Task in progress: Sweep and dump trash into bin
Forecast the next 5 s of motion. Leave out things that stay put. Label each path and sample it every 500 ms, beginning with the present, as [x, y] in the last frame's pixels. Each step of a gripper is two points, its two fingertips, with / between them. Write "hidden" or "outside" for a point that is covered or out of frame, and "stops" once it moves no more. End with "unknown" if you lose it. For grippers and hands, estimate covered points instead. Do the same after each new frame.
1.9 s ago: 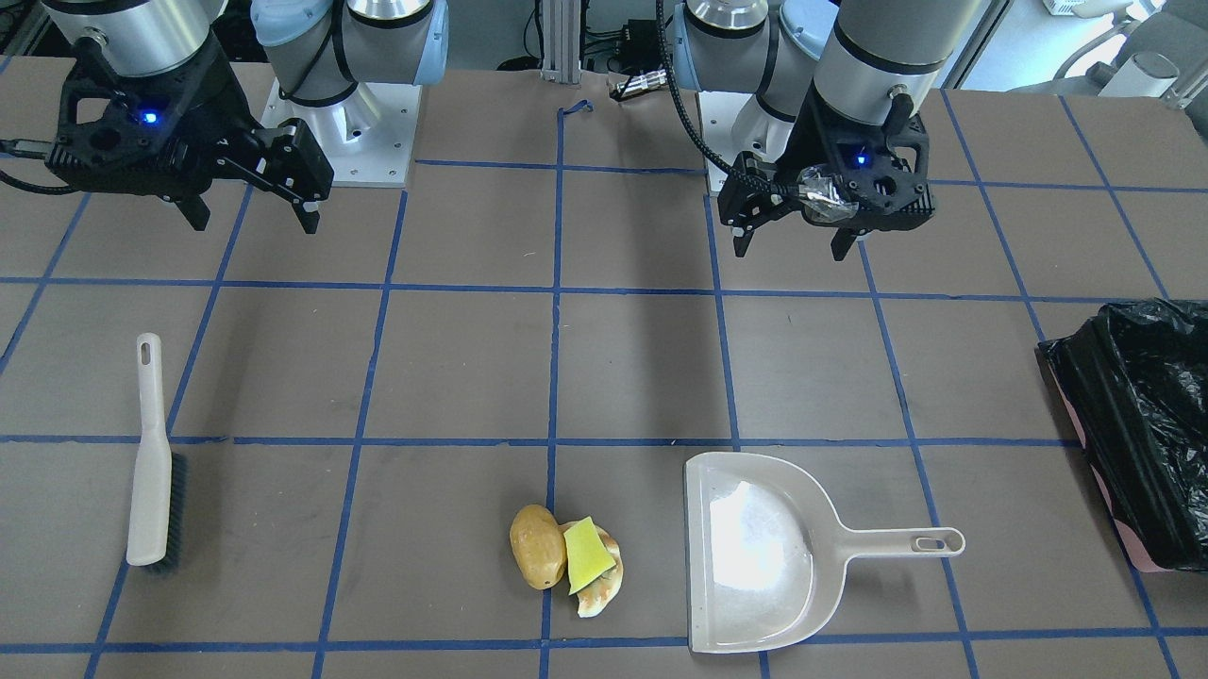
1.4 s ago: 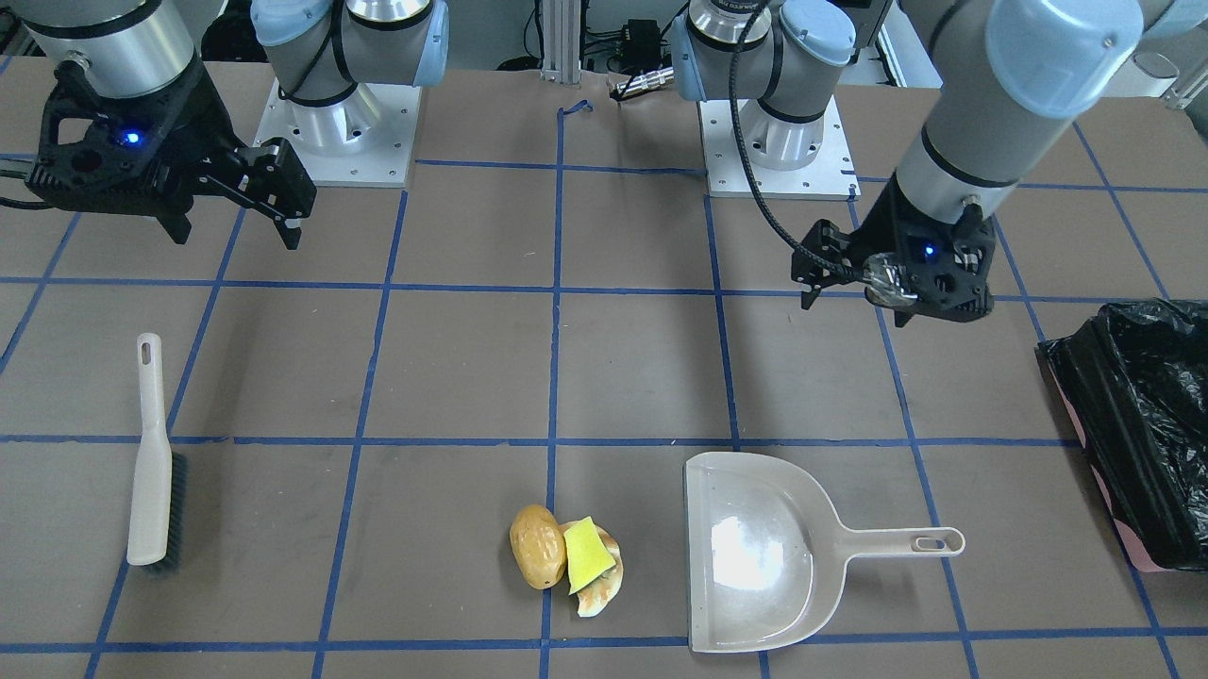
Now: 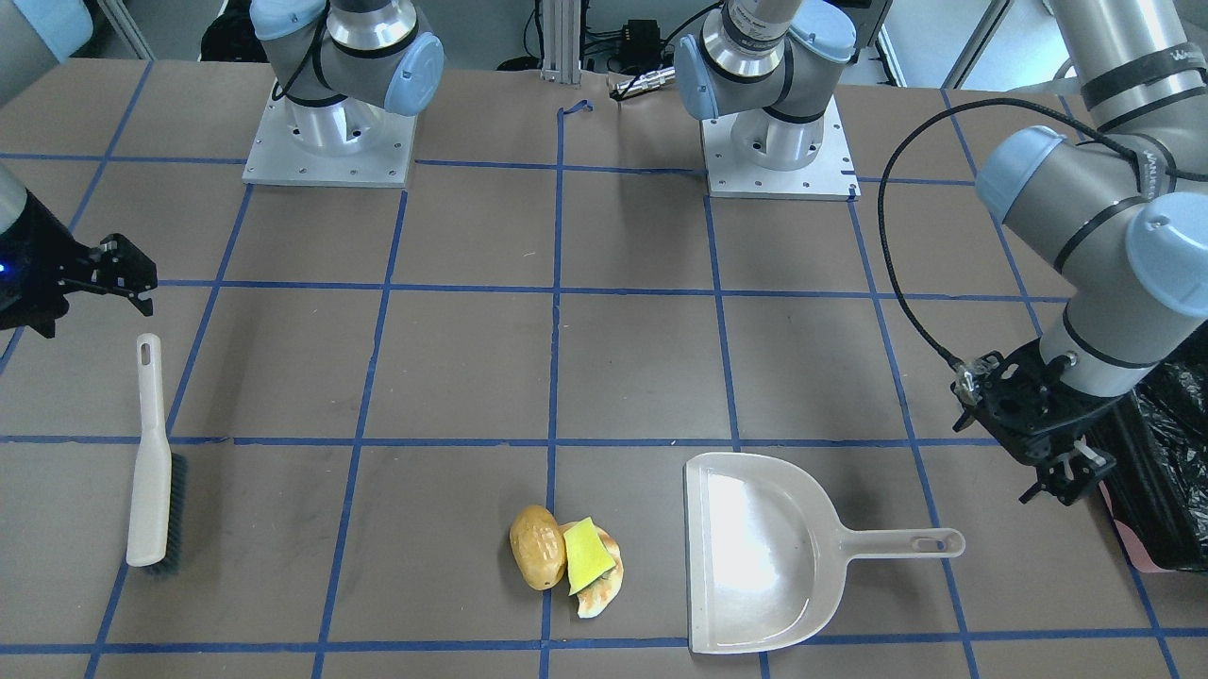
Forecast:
white hand brush: [153, 464] [153, 464] [153, 464] [153, 464] [151, 464] [145, 464] [140, 464] [237, 470] [342, 476] [446, 482] [495, 496]
robot's left gripper: [989, 507]/[935, 441] [959, 555]/[924, 480] [929, 577]/[902, 504] [916, 574]/[895, 512] [898, 557]/[889, 529] stops
robot's right gripper: [152, 333]/[65, 354] [168, 375]/[89, 395] [184, 379]/[109, 397] [195, 377]/[130, 392] [190, 379]/[138, 391] [170, 382]/[149, 387] [172, 388]/[150, 391] [304, 401]/[283, 402] [426, 387]/[407, 386] [485, 389]/[466, 387] [521, 409]/[501, 406]

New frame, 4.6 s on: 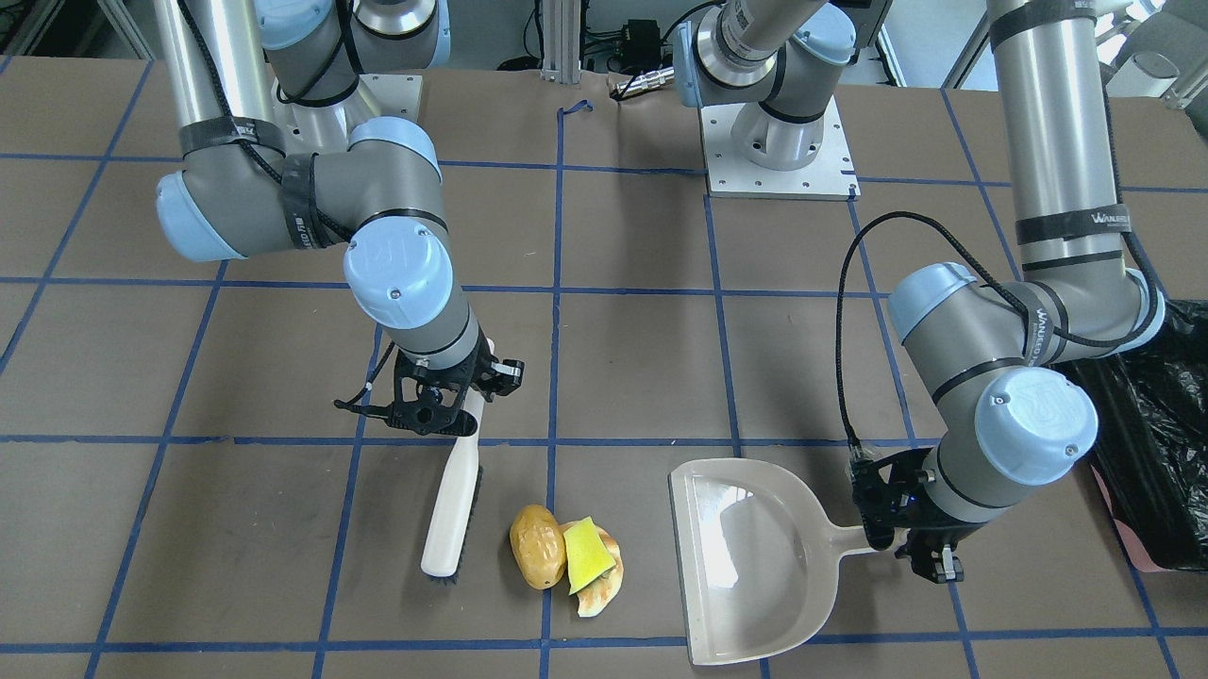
white hand brush: [457, 483] [499, 498] [549, 505] [604, 509] [655, 509] [679, 496] [703, 484] [658, 475] [530, 468] [376, 461] [277, 458]
white dustpan: [774, 558] [774, 558] [774, 558] [774, 558] [774, 558] [776, 559] [777, 560] [781, 561] [833, 565] [929, 557] [1050, 486]
brown potato: [536, 545] [548, 549] [585, 555] [637, 562] [685, 567] [713, 562] [740, 556] [752, 553] [813, 561] [902, 573] hidden
yellow sponge piece: [587, 553] [595, 553] [628, 565] [676, 586] [719, 604] [735, 609] [751, 613] [760, 616] [830, 629] [931, 647] hidden
pale curved bread piece: [598, 573] [600, 572] [624, 582] [662, 600] [697, 615] [711, 612] [725, 610] [734, 609] [798, 624] [891, 647] hidden
robot's left gripper: [895, 554]/[887, 527] [895, 554]/[887, 527] [895, 554]/[888, 527] [895, 554]/[887, 527] [895, 554]/[887, 527] [896, 555]/[888, 527] [898, 555]/[889, 527] [903, 554]/[894, 526] [923, 552]/[912, 525] [1043, 541]/[1024, 514] outside/[1193, 459]
robot's right gripper: [489, 392]/[470, 390] [524, 410]/[505, 407] [581, 418]/[562, 415] [652, 428]/[633, 424] [711, 418]/[693, 414] [749, 395]/[729, 393] [748, 395]/[729, 393] [708, 387]/[689, 383] [597, 380]/[577, 374] [412, 365]/[390, 362] [288, 343]/[266, 341]

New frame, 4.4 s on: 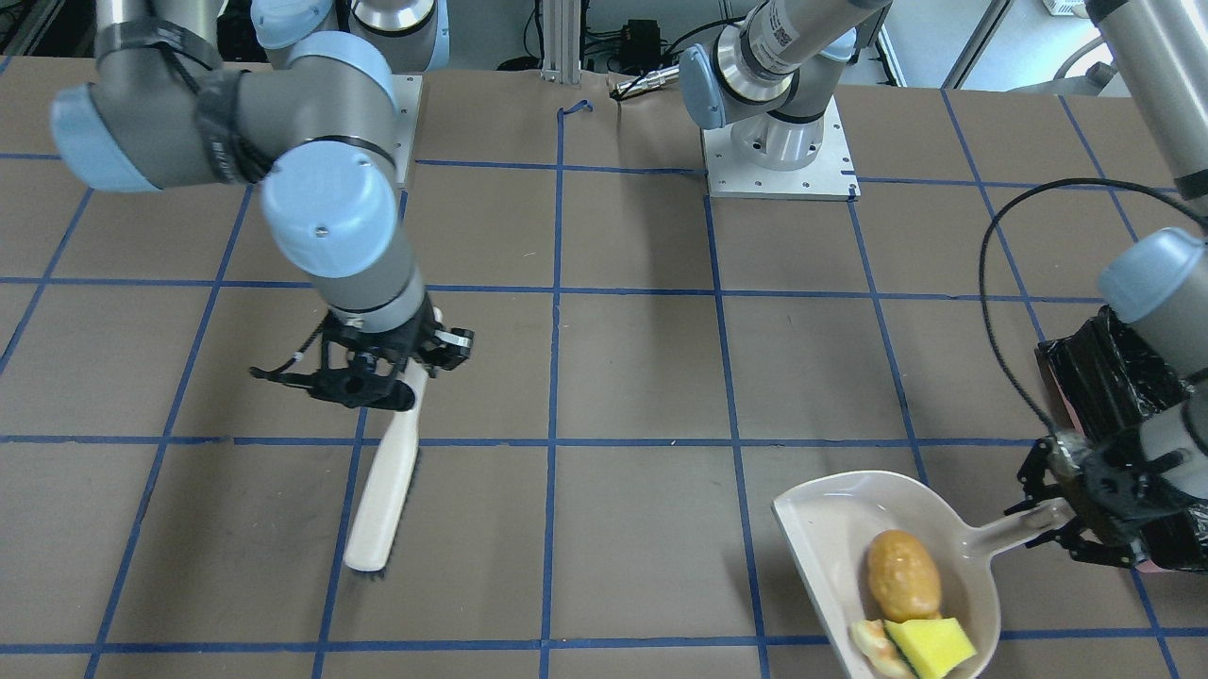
white hand brush: [393, 462] [294, 458] [195, 455] [142, 462] [132, 479] [129, 485] stops
white dustpan: [908, 570] [1029, 498] [1150, 427] hidden hidden hidden hidden hidden hidden [1154, 407] [1032, 482]
pale curved bread piece: [891, 647] hidden hidden hidden hidden hidden hidden hidden hidden [1189, 494] hidden
robot's left gripper: [1016, 544]/[999, 517] [1188, 499]/[1165, 471] outside outside outside outside outside outside outside outside outside
robot's right gripper: [447, 369]/[426, 366] [305, 344]/[283, 342] [217, 351]/[195, 350] [178, 382]/[156, 381] [171, 399]/[150, 398] [170, 405]/[149, 405] [170, 407]/[149, 407] [172, 407]/[151, 407] [177, 409]/[156, 410] [179, 412]/[140, 413] [163, 402]/[84, 401]

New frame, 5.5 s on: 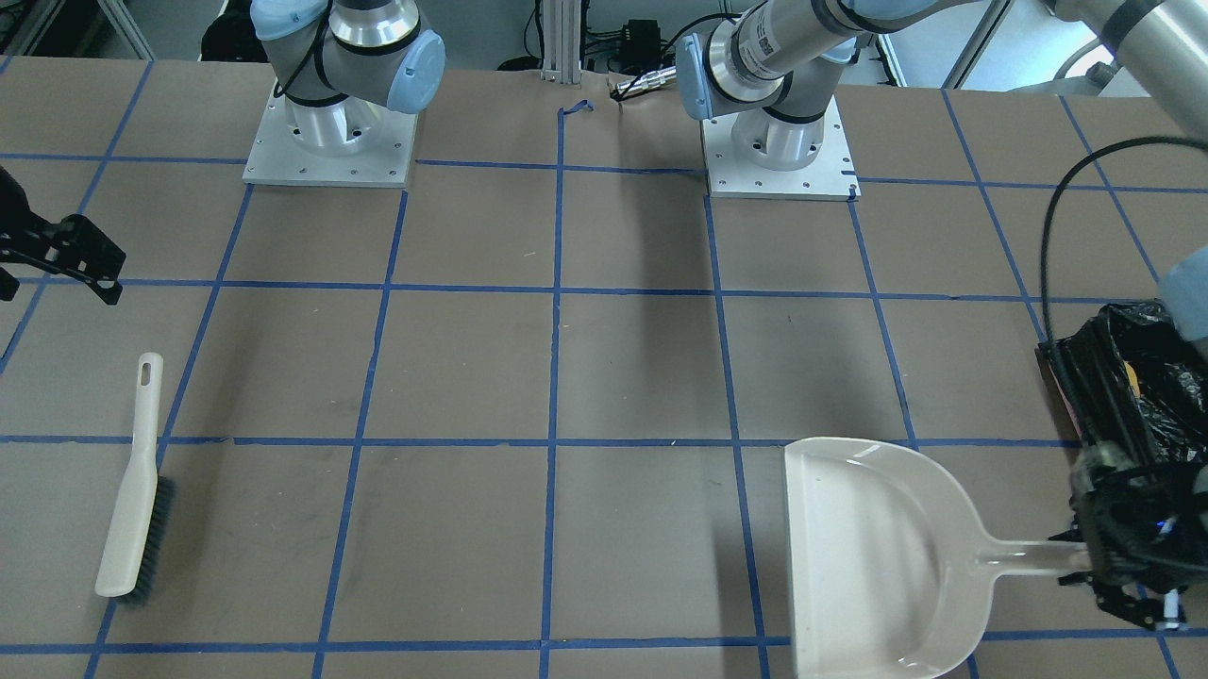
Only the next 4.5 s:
white dustpan: [906, 560] [815, 577] [778, 572] [762, 567] stops
robot's left gripper: [1071, 577]/[1061, 543] [951, 609]/[946, 577] [892, 593]/[888, 562] [883, 589]/[879, 560] [890, 592]/[883, 543] [923, 567]/[904, 501] [927, 476]/[881, 409] [920, 340]/[846, 294] [877, 253]/[803, 229] [859, 243]/[781, 227]
robot's right gripper: [116, 305]/[22, 301] [172, 267]/[76, 267] [233, 258]/[137, 264] [302, 245]/[206, 258] [326, 240]/[231, 255] [307, 237]/[210, 248] [305, 234]/[207, 245] stops

